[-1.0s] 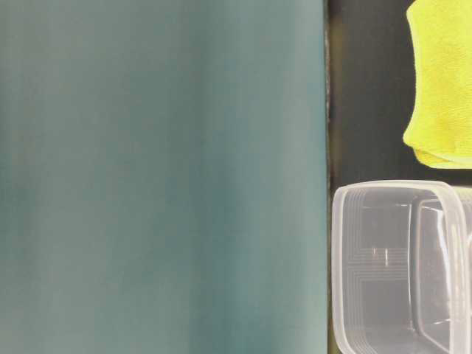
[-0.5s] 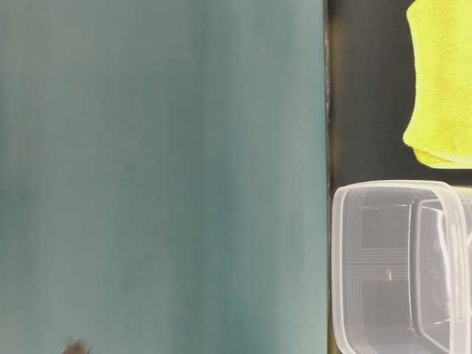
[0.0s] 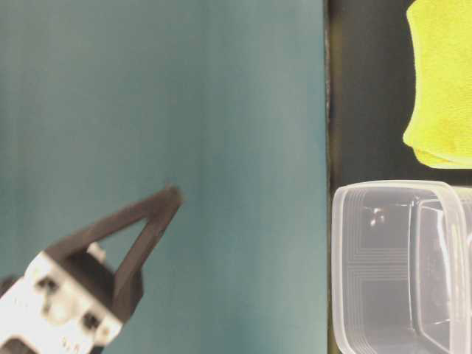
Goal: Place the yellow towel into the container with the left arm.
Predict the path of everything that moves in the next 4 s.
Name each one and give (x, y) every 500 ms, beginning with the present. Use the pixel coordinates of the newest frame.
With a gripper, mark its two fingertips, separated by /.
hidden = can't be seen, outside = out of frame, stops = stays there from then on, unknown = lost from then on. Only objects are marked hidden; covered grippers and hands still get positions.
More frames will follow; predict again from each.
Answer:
yellow towel: (445, 84) (445, 84) (447, 85) (448, 85) (426, 81) (319, 110) (275, 267) (346, 271) (432, 271)
black robot gripper: (170, 189)/(179, 196) (272, 79)/(278, 88) (349, 66)/(353, 78) (426, 53)/(428, 68) (432, 46)/(433, 58) (283, 86)/(287, 91) (251, 269)/(255, 274) (322, 276)/(326, 281) (336, 262)/(369, 284)

